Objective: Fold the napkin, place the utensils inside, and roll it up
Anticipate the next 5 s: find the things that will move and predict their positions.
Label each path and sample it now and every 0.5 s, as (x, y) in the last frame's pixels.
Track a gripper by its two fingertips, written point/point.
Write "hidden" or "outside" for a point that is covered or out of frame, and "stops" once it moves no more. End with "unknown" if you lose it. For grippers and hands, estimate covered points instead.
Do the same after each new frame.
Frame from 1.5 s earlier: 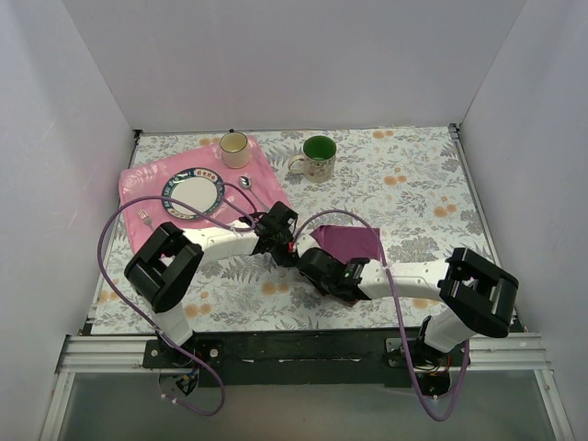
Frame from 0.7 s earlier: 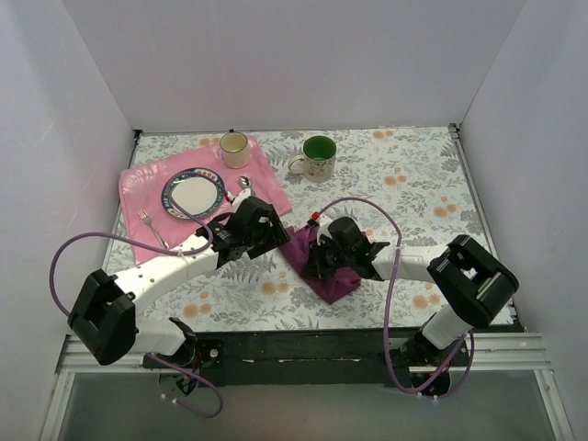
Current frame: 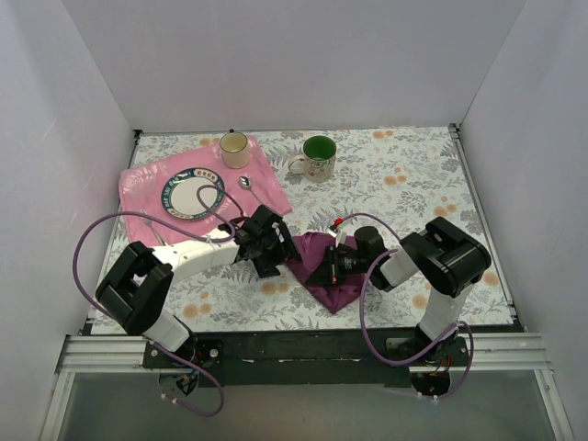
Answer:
robot's left gripper: (279, 272)/(301, 259) (286, 273)/(305, 255) (293, 266)/(306, 254) (298, 261)/(306, 256) (294, 263)/(301, 259) (292, 265)/(299, 260) stops
robot's right gripper: (306, 282)/(306, 282) (307, 283)/(307, 283) (307, 282)/(307, 282) (308, 281)/(308, 281) (305, 275)/(318, 268) (311, 284)/(326, 274) (320, 294)/(327, 289) (325, 304)/(327, 304) (308, 290)/(325, 281) (298, 281)/(316, 272) (293, 279)/(303, 274)

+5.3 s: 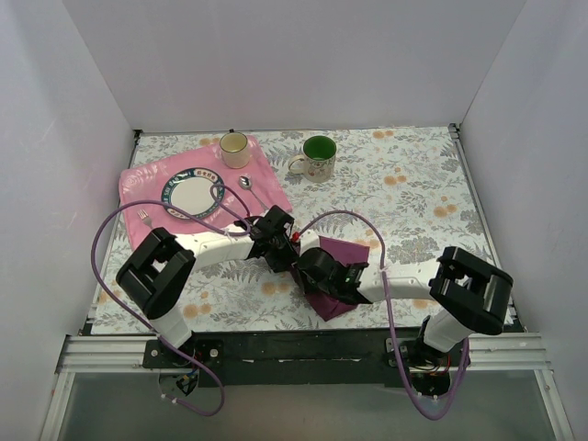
purple cloth napkin: (332, 275) (333, 273) (335, 273) (336, 276) (337, 280) (335, 284) (329, 285) (326, 286) (326, 285) (326, 279) (328, 275)
robot's left gripper: (290, 267)/(297, 262) (281, 262)/(301, 249) (288, 272)/(309, 257) (298, 273)/(312, 259) (304, 269)/(310, 263) (302, 267)/(306, 263) (299, 267)/(302, 264) (297, 268)/(300, 266) (295, 270)/(298, 268) (283, 274)/(298, 260) (274, 265)/(297, 248)
robot's right gripper: (299, 277)/(299, 277) (312, 279)/(312, 279) (310, 278)/(310, 278) (309, 281)/(309, 281) (309, 283)/(309, 283) (307, 275)/(322, 268) (300, 283)/(319, 272) (290, 286)/(308, 274) (290, 284)/(306, 275) (300, 280)/(300, 280) (308, 273)/(308, 273)

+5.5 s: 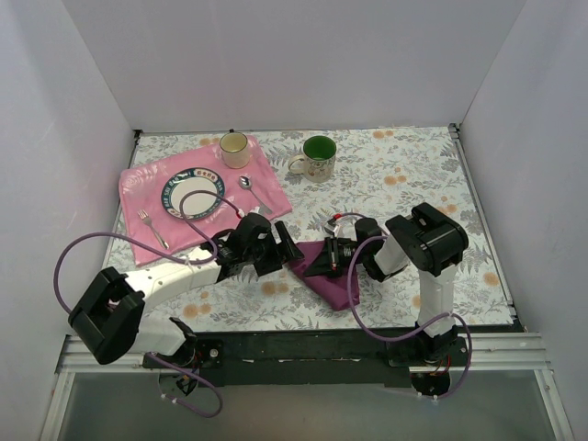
purple cloth napkin: (330, 271) (327, 271) (327, 269) (328, 264) (328, 260) (328, 261) (329, 262) (329, 261) (328, 261) (322, 261) (310, 264)
robot's left gripper: (281, 265)/(302, 254) (272, 256)/(294, 248) (284, 260)/(298, 255) (290, 256)/(292, 256) (291, 254)/(293, 254) (292, 254)/(294, 254) (292, 254)/(294, 254) (292, 254)/(294, 254) (292, 254)/(294, 254) (272, 246)/(288, 242) (256, 240)/(283, 229)
robot's right gripper: (303, 274)/(303, 274) (304, 277)/(304, 277) (304, 275)/(304, 275) (305, 271)/(308, 272) (317, 259)/(329, 255) (334, 269)/(347, 261) (322, 249)/(339, 235) (311, 274)/(321, 257) (316, 274)/(319, 269) (309, 271)/(311, 269) (296, 272)/(298, 270)

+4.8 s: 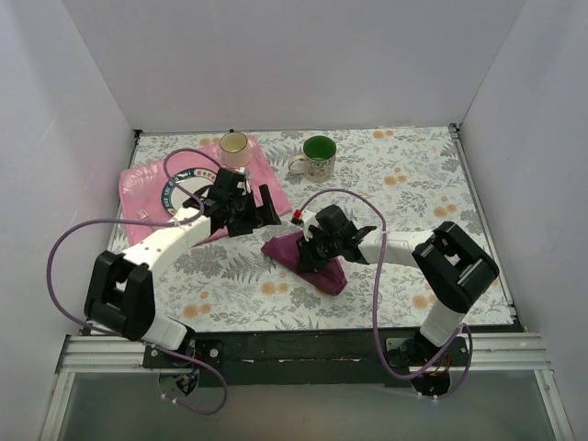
purple cloth napkin: (310, 262) (311, 267) (311, 272) (312, 273) (312, 269) (310, 266) (308, 263) (305, 266) (301, 273) stops
robot's left gripper: (252, 231)/(280, 222) (270, 272)/(292, 256) (274, 272)/(292, 254) (280, 265)/(286, 260) (280, 264)/(284, 261) (280, 264)/(284, 261) (280, 264)/(284, 261) (263, 259)/(283, 244) (252, 258)/(275, 239) (263, 276)/(287, 256) (270, 270)/(283, 259)
robot's right gripper: (298, 271)/(300, 270) (294, 278)/(296, 277) (294, 281)/(296, 281) (293, 280)/(295, 280) (297, 274)/(310, 267) (293, 289)/(310, 264) (297, 275)/(306, 262) (296, 276)/(300, 271) (293, 274)/(295, 272) (290, 277)/(291, 276) (289, 278)/(292, 277)

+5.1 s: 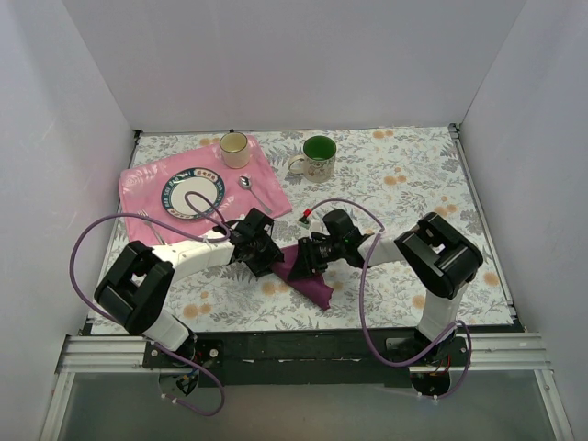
robot's left gripper: (271, 270)/(281, 260) (272, 268)/(280, 261) (272, 266)/(280, 260) (272, 265)/(280, 259) (256, 256)/(277, 239) (253, 260)/(276, 240) (268, 277)/(292, 259) (270, 265)/(282, 257) (275, 261)/(285, 254) stops
robot's right gripper: (289, 278)/(293, 277) (296, 277)/(311, 267) (294, 290)/(307, 265) (294, 274)/(301, 262) (292, 279)/(296, 275) (293, 275)/(295, 274) (292, 277)/(293, 277) (291, 279)/(295, 279) (304, 270)/(319, 263) (298, 284)/(313, 262) (297, 272)/(306, 258)

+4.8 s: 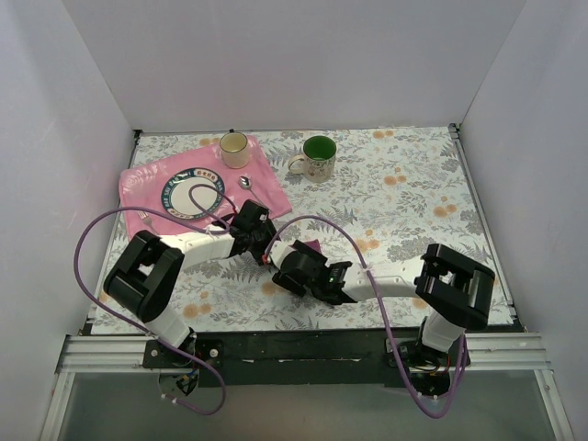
purple cloth napkin: (303, 269) (304, 270) (307, 276) (310, 278) (313, 281) stops
robot's left gripper: (278, 260)/(288, 254) (274, 259)/(297, 246) (262, 261)/(287, 246) (279, 266)/(303, 251) (286, 264)/(300, 253) (287, 263)/(300, 255) (288, 264)/(300, 255) (288, 264)/(302, 254) (275, 269)/(297, 253) (288, 266)/(311, 251) (293, 265)/(308, 255)
robot's right gripper: (295, 277)/(308, 256) (298, 273)/(301, 269) (296, 274)/(300, 272) (298, 276)/(300, 275) (299, 275)/(304, 275) (308, 271)/(325, 261) (297, 286)/(313, 266) (304, 277)/(312, 267) (308, 273)/(313, 268) (303, 272)/(306, 270) (300, 273)/(305, 271)

